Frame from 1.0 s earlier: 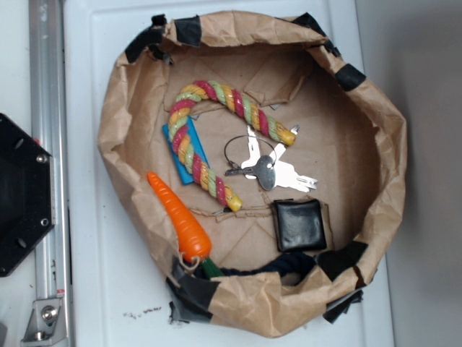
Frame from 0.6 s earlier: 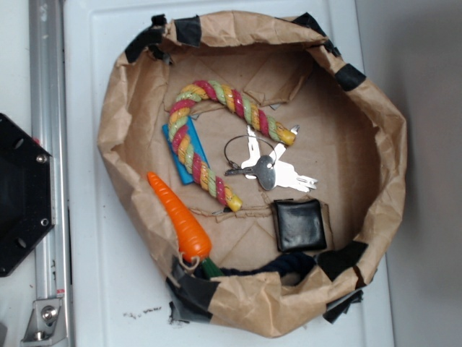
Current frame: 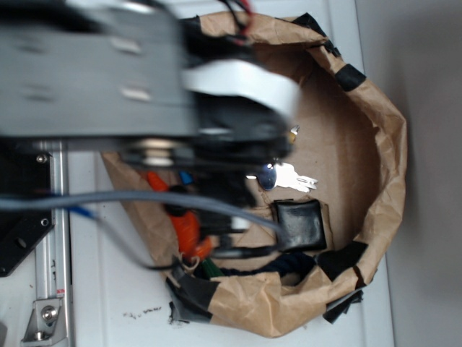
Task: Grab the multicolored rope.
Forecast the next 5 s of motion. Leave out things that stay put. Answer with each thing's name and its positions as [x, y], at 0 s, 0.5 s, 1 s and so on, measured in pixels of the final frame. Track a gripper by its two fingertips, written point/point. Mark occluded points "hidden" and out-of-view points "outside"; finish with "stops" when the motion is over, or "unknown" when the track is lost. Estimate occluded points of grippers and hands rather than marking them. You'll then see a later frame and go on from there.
multicolored rope: [222, 136] [222, 136] [222, 136] [219, 135] [209, 130] [205, 127] [205, 127] [205, 127] [205, 127] [212, 124] [218, 118]
orange toy carrot: [186, 226] [186, 226] hidden [165, 180] [165, 177] [165, 177] hidden [165, 177] stops
bunch of silver keys: [270, 163] [270, 163] [270, 163] [271, 164] [273, 166] [273, 166] [273, 166] [273, 166] [273, 166] [267, 159] [261, 153]
robot's right gripper: [222, 127]/[223, 219] [246, 148]/[245, 216] [227, 185]/[220, 249] [239, 188]/[232, 239] [201, 105]/[209, 175] [180, 52]/[211, 118] [180, 44]/[225, 101] [215, 59]/[246, 119] [258, 81]/[250, 146] [270, 82]/[243, 137] [269, 85]/[250, 120]

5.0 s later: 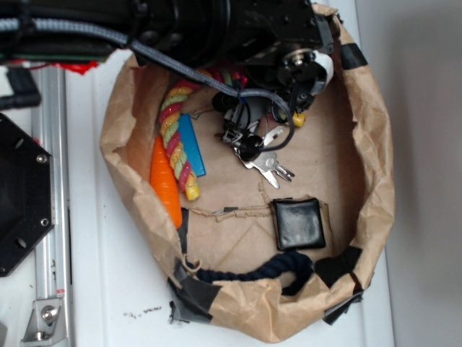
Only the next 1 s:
multicolored rope: [218, 118] [216, 119] [207, 124]
robot's right gripper: [269, 85]/[250, 120] [263, 88]/[250, 114] [250, 89]/[240, 116]

